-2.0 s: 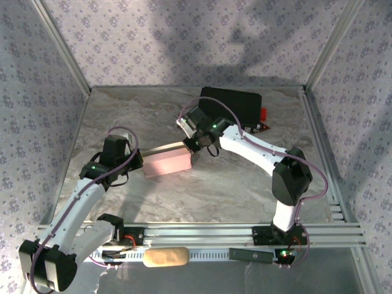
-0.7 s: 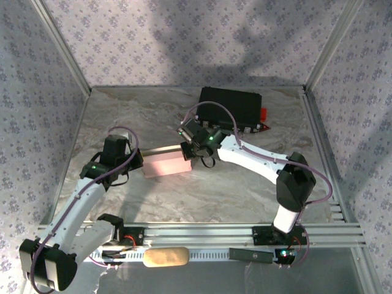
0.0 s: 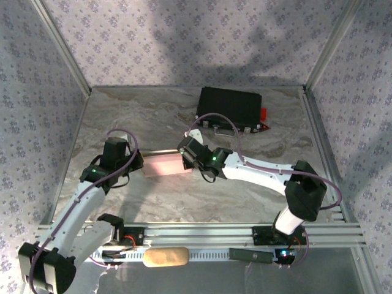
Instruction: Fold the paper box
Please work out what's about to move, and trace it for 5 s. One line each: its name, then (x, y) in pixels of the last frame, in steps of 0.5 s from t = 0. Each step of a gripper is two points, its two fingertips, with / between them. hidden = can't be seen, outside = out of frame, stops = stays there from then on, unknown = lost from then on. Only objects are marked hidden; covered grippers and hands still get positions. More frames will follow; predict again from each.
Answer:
robot's left gripper: (141, 159)/(141, 159) (141, 160)/(141, 160) (140, 160)/(140, 160) (138, 163)/(138, 163) (136, 162)/(136, 162) (130, 166)/(137, 163) (133, 171)/(138, 162) (139, 169)/(142, 148) (140, 169)/(141, 152) (139, 168)/(139, 156) (140, 167)/(139, 158)

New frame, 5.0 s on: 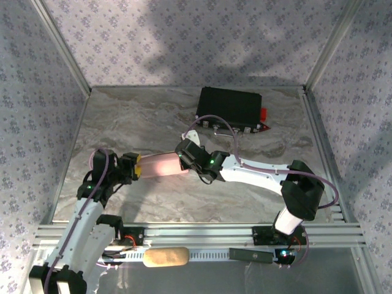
pink paper box: (163, 165) (162, 166) (162, 166) (162, 166) (161, 166) (160, 167) (158, 167) (157, 167) (164, 163) (174, 159) (183, 155)
robot's left gripper: (140, 167)/(139, 158) (139, 167)/(139, 158) (139, 167)/(139, 158) (139, 167)/(139, 158) (138, 167)/(138, 158) (137, 167)/(137, 158) (136, 164)/(136, 162) (136, 166)/(135, 163) (141, 173)/(142, 168) (151, 195)/(154, 189) (127, 153)/(144, 139)
robot's right gripper: (187, 154)/(187, 154) (186, 159)/(193, 158) (186, 161)/(194, 159) (194, 151)/(204, 157) (180, 155)/(186, 166) (181, 158)/(185, 166) (181, 160)/(182, 163) (181, 161)/(182, 163) (185, 169)/(186, 169) (214, 184)/(219, 184) (244, 148)/(268, 155)

